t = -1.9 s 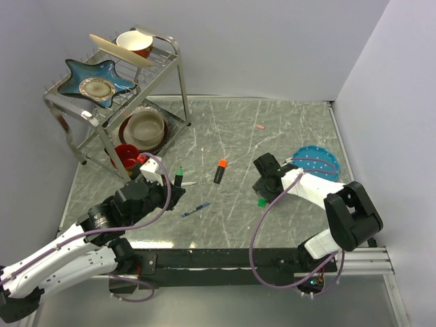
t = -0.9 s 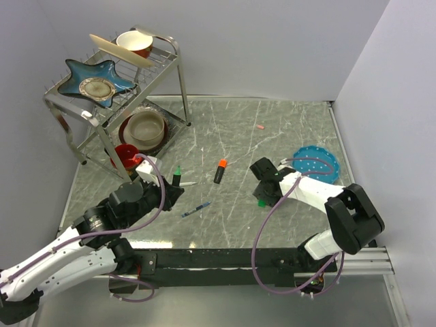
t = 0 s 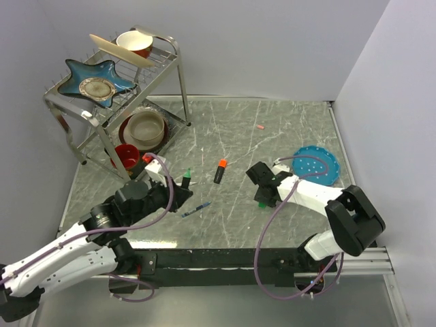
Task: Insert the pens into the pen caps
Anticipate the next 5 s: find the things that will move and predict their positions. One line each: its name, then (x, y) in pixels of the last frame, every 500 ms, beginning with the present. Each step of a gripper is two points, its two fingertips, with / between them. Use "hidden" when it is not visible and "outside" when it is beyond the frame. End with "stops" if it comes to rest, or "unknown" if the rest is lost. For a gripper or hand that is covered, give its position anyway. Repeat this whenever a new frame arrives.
black highlighter with green tip: (186, 181) (201, 192) (211, 193) (214, 190) (215, 188) (215, 187) (215, 188) (215, 190) (214, 191) (209, 187) (209, 199)
green highlighter cap: (262, 204) (247, 195) (235, 180) (229, 174) (225, 172) (223, 171) (221, 174) (219, 178) (216, 183) (212, 178) (211, 191)
robot's left gripper: (190, 191)/(192, 192) (207, 204)/(208, 204) (216, 202)/(217, 202) (218, 199)/(219, 200) (219, 197)/(220, 198) (219, 197)/(220, 198) (219, 197)/(220, 198) (219, 197)/(220, 198) (217, 202)/(218, 203) (214, 194)/(215, 195) (213, 213)/(213, 215)
robot's right gripper: (261, 200)/(266, 202) (247, 193)/(253, 195) (235, 173)/(240, 175) (227, 165)/(232, 167) (225, 166)/(230, 168) (223, 163)/(228, 165) (221, 165)/(226, 167) (218, 173)/(223, 174) (217, 179)/(223, 182) (216, 185)/(228, 187) (217, 194)/(227, 184)

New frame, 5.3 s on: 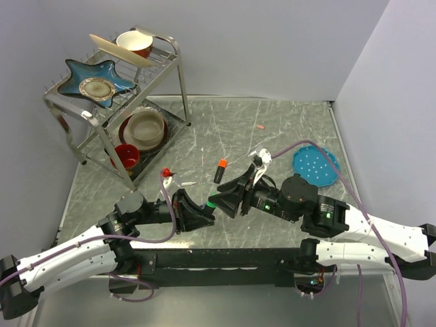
black highlighter with green tip: (209, 210) (211, 209) (213, 208) (215, 206) (213, 207) (213, 211) (213, 215) (212, 220) (209, 224) (204, 227) (199, 230)
green highlighter cap: (212, 203) (215, 201) (217, 199) (220, 198) (217, 200) (217, 204) (216, 207) (216, 211) (213, 216) (209, 219) (204, 222)
robot's left gripper: (214, 219)/(214, 221) (215, 221)/(215, 223) (218, 220)/(218, 221) (221, 217)/(221, 219) (218, 219)/(218, 221) (218, 221)/(217, 223) (219, 224)/(219, 226) (218, 229)/(218, 231) (213, 234)/(213, 236) (208, 235)/(208, 237) (201, 240)/(201, 241)
robot's right gripper: (209, 196)/(217, 187) (212, 201)/(213, 199) (214, 203)/(215, 201) (212, 215)/(217, 207) (214, 208)/(221, 196) (211, 199)/(218, 189) (213, 201)/(214, 200) (210, 206)/(211, 204) (209, 215)/(210, 212) (204, 216)/(205, 213) (200, 221)/(201, 219)

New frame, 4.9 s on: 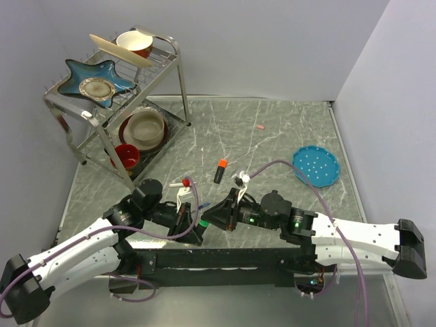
black highlighter with green tip: (200, 230) (195, 232) (192, 229) (195, 211) (199, 172) (204, 172) (209, 172) stops
green highlighter cap: (205, 222) (198, 223) (195, 221) (199, 203) (200, 163) hidden hidden (215, 162) stops
robot's left gripper: (202, 239)/(202, 240) (200, 242)/(200, 243) (198, 239)/(197, 241) (202, 227)/(201, 229) (202, 176)/(203, 176) (208, 165)/(210, 165) (207, 172)/(210, 173) (201, 165)/(213, 165) (189, 159)/(209, 164) (178, 170)/(197, 179) (172, 174)/(190, 184)
robot's right gripper: (200, 220)/(202, 218) (192, 220)/(194, 218) (188, 219)/(189, 217) (204, 212)/(207, 210) (232, 219)/(242, 212) (248, 216)/(258, 211) (254, 213)/(265, 209) (268, 194)/(281, 194) (262, 167)/(280, 168) (259, 130)/(275, 134) (260, 113)/(272, 118)

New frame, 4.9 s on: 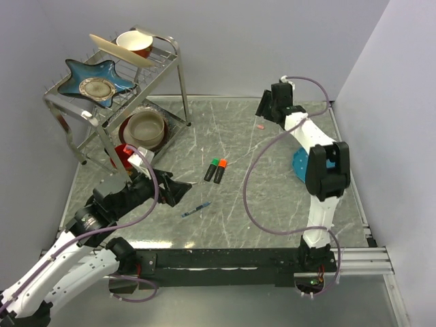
small pink pen cap: (260, 127) (260, 127) (260, 127) (259, 131) (255, 143) (250, 160) hidden (250, 163) stops
robot's left gripper: (172, 174)/(191, 184) (171, 174)/(190, 184) (169, 173)/(189, 182) (169, 173)/(188, 182) (168, 174)/(188, 182) (167, 173)/(187, 182) (164, 173)/(185, 179) (159, 172)/(180, 177) (171, 166)/(191, 174) (184, 172)/(193, 187) (179, 175)/(185, 187)
robot's right gripper: (260, 112)/(272, 117) (263, 116)/(271, 123) (256, 113)/(262, 120) (254, 121)/(259, 126) (248, 134)/(253, 138) (241, 156)/(247, 158) (240, 168)/(246, 170) (248, 160)/(252, 162) (248, 160)/(253, 162) (269, 159)/(275, 161) (270, 153)/(275, 155)

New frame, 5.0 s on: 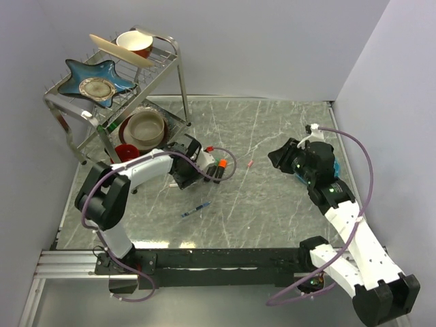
thin white pen: (183, 184) (184, 184) (186, 185) (199, 168) (207, 163) (208, 162) (208, 164) (207, 164) (206, 165) (190, 163) (189, 175)
robot's left gripper: (179, 175)/(185, 187) (184, 183)/(185, 185) (186, 185)/(186, 185) (200, 163)/(200, 163) (208, 163)/(208, 163) (210, 162)/(210, 162) (208, 165)/(208, 165) (208, 164)/(210, 167) (211, 168)/(211, 169) (194, 165)/(195, 165) (192, 178)/(192, 178)
robot's right gripper: (270, 153)/(276, 155) (272, 153)/(278, 155) (268, 156)/(275, 157) (255, 165)/(263, 163) (230, 181)/(235, 174) (214, 186)/(218, 179) (205, 178)/(207, 176) (205, 178)/(205, 178) (204, 179)/(205, 178) (220, 179)/(228, 178) (249, 157)/(257, 161)

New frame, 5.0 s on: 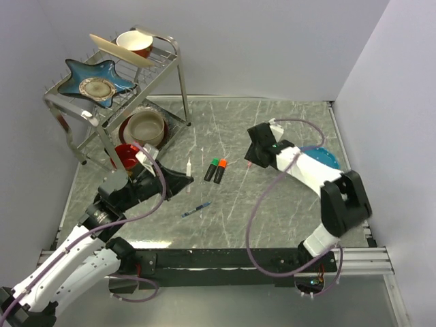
small pink pen cap: (250, 163) hidden hidden (246, 180) hidden hidden (237, 181) (231, 179) (227, 180) stops
thin white pen: (189, 175) (186, 181) (185, 182) (185, 183) (190, 191) (203, 200) (210, 205) (217, 205) (222, 205) (223, 204) (224, 202)
robot's left gripper: (192, 177)/(192, 177) (189, 183)/(189, 183) (188, 184)/(188, 184) (188, 185)/(188, 185) (192, 193)/(192, 193) (206, 202)/(206, 202) (213, 207)/(213, 207) (221, 207)/(221, 207) (225, 207)/(225, 207) stops
robot's right gripper: (249, 157)/(257, 161) (248, 158)/(254, 161) (252, 163)/(254, 164) (249, 181)/(251, 181) (244, 195)/(245, 195) (243, 194)/(245, 194) (237, 178)/(239, 179) (231, 175)/(233, 175) (227, 177)/(228, 177) stops

